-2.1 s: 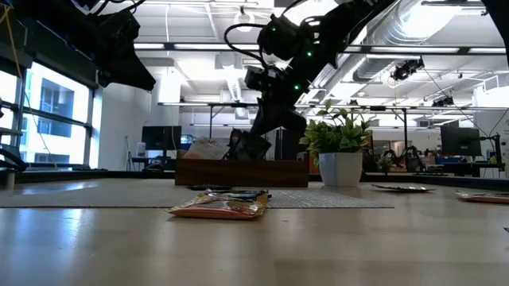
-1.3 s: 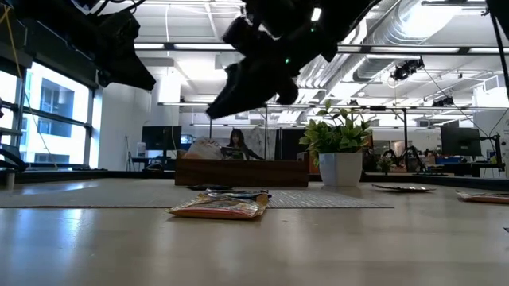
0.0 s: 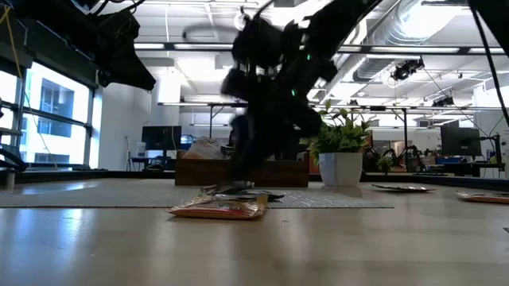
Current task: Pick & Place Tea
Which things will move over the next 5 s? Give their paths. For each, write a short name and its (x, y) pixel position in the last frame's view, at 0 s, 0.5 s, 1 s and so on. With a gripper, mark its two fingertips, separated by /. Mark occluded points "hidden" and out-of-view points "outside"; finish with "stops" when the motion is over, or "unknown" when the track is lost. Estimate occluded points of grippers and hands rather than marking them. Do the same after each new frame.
dark tea packet: (228, 187) (226, 189) (229, 189) (233, 189) (235, 189) (234, 189) (236, 181) (241, 163) (240, 156) (241, 158) (241, 160)
robot's right gripper: (233, 172)/(228, 171) (219, 188)/(217, 185) (227, 196)/(227, 195) (233, 136)/(233, 136) (237, 174)/(235, 171) (239, 197)/(237, 193) (239, 183)/(239, 183) (246, 138)/(246, 137) (241, 139)/(241, 138) (230, 139)/(230, 132) (225, 137)/(225, 136)

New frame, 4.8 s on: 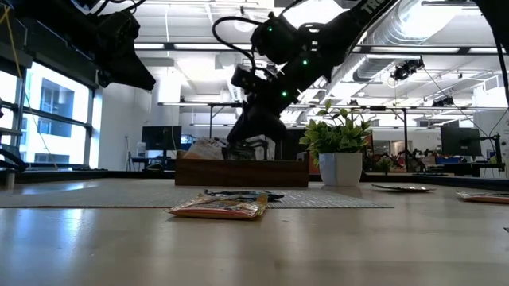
dark tea packet: hidden hidden hidden hidden hidden hidden hidden hidden (156, 139) (197, 144) (246, 149)
robot's left gripper: (153, 88)/(155, 83) (153, 88)/(155, 83) (153, 88)/(155, 83) (152, 80)/(151, 72) (86, 110)/(86, 99) outside outside outside (122, 140)/(122, 140) (239, 122)/(239, 123) (248, 138)/(248, 138)
robot's right gripper: (227, 139)/(227, 137) (224, 152)/(224, 152) (229, 150)/(229, 149) (215, 105)/(215, 105) (213, 107)/(213, 106) (227, 127)/(226, 124) (223, 123)/(223, 120) (222, 122)/(222, 119) (275, 117)/(274, 114) (343, 165)/(338, 164) (349, 166)/(343, 165)

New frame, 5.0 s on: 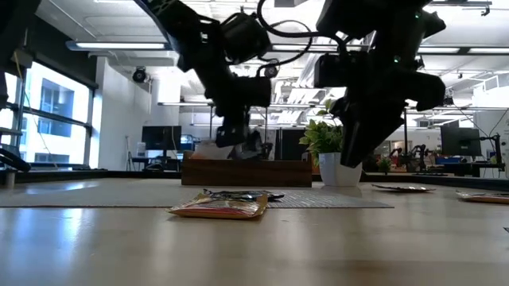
dark tea packet: (246, 149) (247, 160) (248, 164) (248, 164) (248, 164) (248, 164) (248, 164) (248, 164) (248, 164) (248, 164) hidden
dark tea packet: (246, 195) (246, 195) (246, 195) (246, 195) (246, 195) (237, 186) (235, 182) (235, 182) (234, 181) (232, 180) (236, 172)
robot's left gripper: (248, 138)/(248, 138) (246, 131)/(244, 142) (209, 98)/(209, 104) (181, 93)/(181, 91) (177, 150)/(179, 141) (179, 187)/(184, 175) (201, 175)/(206, 160) (197, 167)/(202, 151) (205, 163)/(211, 147) (210, 165)/(216, 150) (209, 165)/(212, 157)
robot's right gripper: (349, 166)/(343, 165) (348, 165)/(342, 164) (359, 146)/(354, 146) (350, 116)/(344, 122) (278, 149)/(276, 149) (263, 204)/(263, 204) (266, 207)/(266, 207) (265, 207)/(265, 207) (256, 199)/(256, 199) (245, 186)/(245, 186) (238, 176)/(238, 176)

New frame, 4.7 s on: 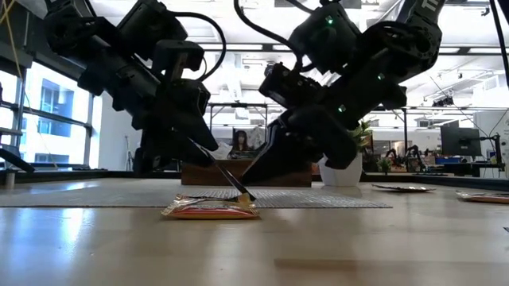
dark tea packet: (231, 179) (238, 168) (242, 160) (239, 158) (236, 156) (244, 156) stops
robot's left gripper: (210, 165)/(216, 150) (208, 165)/(208, 164) (248, 130)/(248, 129) (232, 124)/(232, 124) (235, 146)/(235, 146) (249, 141)/(246, 143) (252, 138)/(251, 142) (243, 114)/(244, 114) (218, 37)/(218, 31) (200, 64)/(200, 57) (200, 60)/(200, 54)
robot's right gripper: (241, 180)/(241, 180) (237, 174)/(237, 174) (301, 114)/(301, 114) (327, 87)/(327, 87) (329, 88)/(329, 88) (329, 88)/(329, 88) (298, 94)/(298, 94) (257, 123)/(257, 123) (259, 139)/(259, 139) (249, 149)/(249, 149) (245, 122)/(245, 122)

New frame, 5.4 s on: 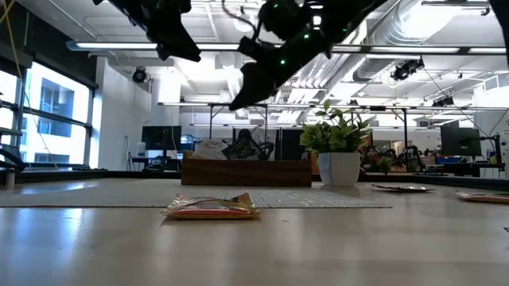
robot's right gripper: (229, 108)/(231, 107) (235, 138)/(237, 137) (242, 144)/(242, 144) (244, 128)/(244, 128) (241, 141)/(241, 141) (248, 132)/(251, 132) (277, 72)/(278, 76) (443, 47)/(435, 71) outside outside outside

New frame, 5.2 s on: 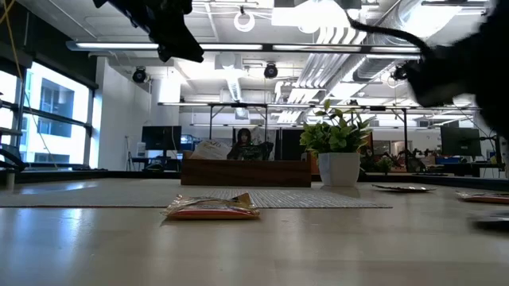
dark tea packet: (507, 222) (463, 215) (460, 213) (382, 176) (274, 128) (252, 133) (254, 150) (250, 160) stops
robot's left gripper: (203, 61)/(203, 55) (202, 62)/(202, 55) (200, 64)/(200, 58) (201, 63)/(201, 57) (204, 60)/(204, 54) (203, 60)/(203, 55) (203, 62)/(203, 57) (203, 62)/(203, 57) (204, 56)/(203, 49) (210, 43)/(209, 35) (210, 43)/(209, 35)
robot's right gripper: outside (470, 185)/(466, 186) (460, 233)/(446, 224) (434, 213)/(432, 212) (269, 108)/(269, 108) (253, 123)/(253, 123) (253, 138)/(253, 136) (251, 134)/(252, 126) (269, 110)/(269, 105) (363, 136)/(361, 134) (403, 167)/(393, 164)

